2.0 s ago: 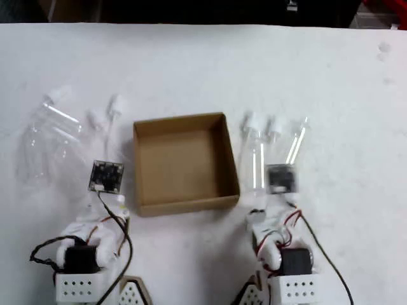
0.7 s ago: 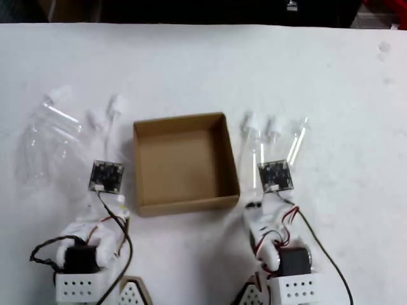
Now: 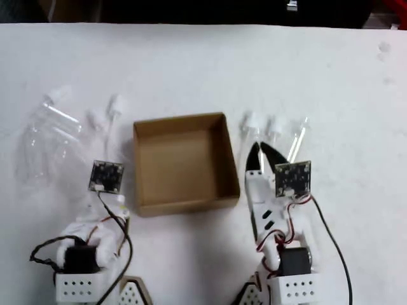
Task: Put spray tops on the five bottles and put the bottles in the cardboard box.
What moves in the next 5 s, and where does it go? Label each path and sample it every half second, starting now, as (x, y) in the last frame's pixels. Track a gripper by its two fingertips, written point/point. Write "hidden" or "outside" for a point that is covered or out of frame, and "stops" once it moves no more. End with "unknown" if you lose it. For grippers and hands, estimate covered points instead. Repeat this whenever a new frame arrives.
left gripper: (107, 208)/(114, 209) (105, 204)/(113, 206) (83, 190)/(91, 191) (53, 172)/(61, 172) (23, 154)/(31, 154) (20, 133)/(33, 135) (26, 112)/(45, 116) (28, 106)/(52, 106) (31, 114)/(57, 109) (33, 129)/(59, 121) (37, 140)/(62, 133)
right gripper: (256, 142)/(261, 142) (257, 147)/(262, 147) (260, 148)/(265, 149) (264, 148)/(269, 148) (267, 147)/(272, 148) (268, 147)/(273, 148) (268, 147)/(273, 148) (268, 147)/(273, 148) (268, 147)/(273, 148) (265, 148)/(270, 149) (259, 150)/(264, 150)

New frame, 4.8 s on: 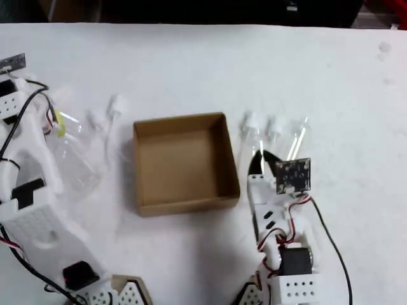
clear plastic bottle: (72, 162) (72, 162) (70, 164) (68, 159) (61, 140) (61, 122) (83, 119) (114, 128) (133, 123) (153, 113) (161, 104)
left gripper: (37, 140)/(62, 133) (38, 140)/(64, 133) (41, 144)/(65, 138) (41, 140)/(63, 134) (32, 116)/(51, 109) (26, 87)/(46, 79) (43, 78)/(63, 71) (80, 93)/(102, 90) (106, 97)/(127, 98) (128, 93)/(149, 97) (146, 78)/(165, 83)

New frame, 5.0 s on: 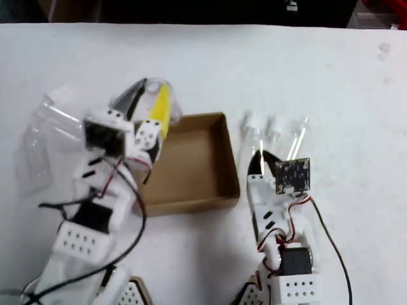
clear plastic bottle: (161, 104) (155, 117) (151, 120) (147, 122) (145, 124) (147, 125) (148, 125) (148, 126) (148, 124) (148, 126) (150, 127)
left gripper: (146, 78)/(165, 83) (146, 92)/(163, 96) (141, 94)/(158, 97) (137, 96)/(154, 98) (136, 97)/(152, 99) (139, 97)/(155, 99) (140, 97)/(156, 99) (142, 97)/(157, 99) (141, 95)/(156, 97) (142, 100)/(157, 103) (144, 101)/(159, 104)

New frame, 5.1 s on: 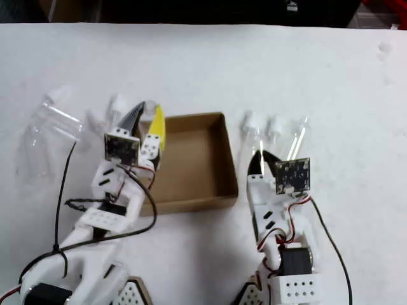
clear plastic bottle: (150, 127) (163, 140) (159, 142) (160, 139) (159, 141) (158, 141) (158, 141) (154, 136) (150, 133) stops
left gripper: (144, 101)/(159, 104) (141, 103)/(156, 105) (135, 101)/(153, 102) (148, 116)/(170, 118) (149, 117)/(178, 117) (149, 117)/(175, 117) (148, 114)/(164, 114) (144, 106)/(156, 106) (142, 101)/(153, 101) (141, 100)/(152, 99) (142, 98)/(153, 97)

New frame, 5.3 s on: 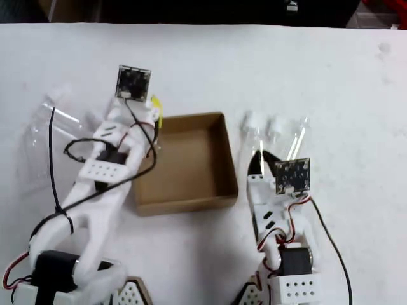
left gripper: (142, 97)/(153, 96) (142, 97)/(158, 96) (126, 89)/(148, 88) (65, 96)/(89, 93) (18, 139)/(42, 131) (35, 170)/(60, 162) (31, 166)/(58, 161) (25, 158)/(53, 154) (24, 137)/(52, 134) (19, 130)/(45, 124) (17, 128)/(41, 121)

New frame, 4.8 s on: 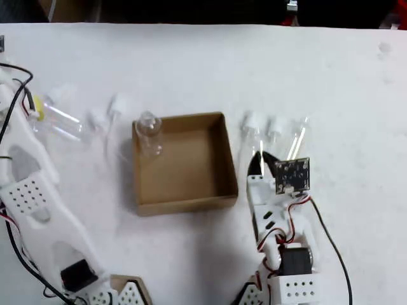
clear plastic bottle: (36, 157) (36, 157) (35, 158) (35, 158) (36, 159) (37, 159) (34, 158) (35, 159) (42, 167) (85, 168) (122, 165)
left gripper: (17, 126)/(40, 118) (19, 131)/(42, 126) (21, 136)/(44, 134) (24, 139)/(47, 140) (28, 138)/(50, 139) (32, 136)/(54, 138) (28, 133)/(50, 135) (26, 130)/(48, 132) (31, 128)/(53, 131) (72, 121)/(95, 118) (108, 118)/(128, 123)

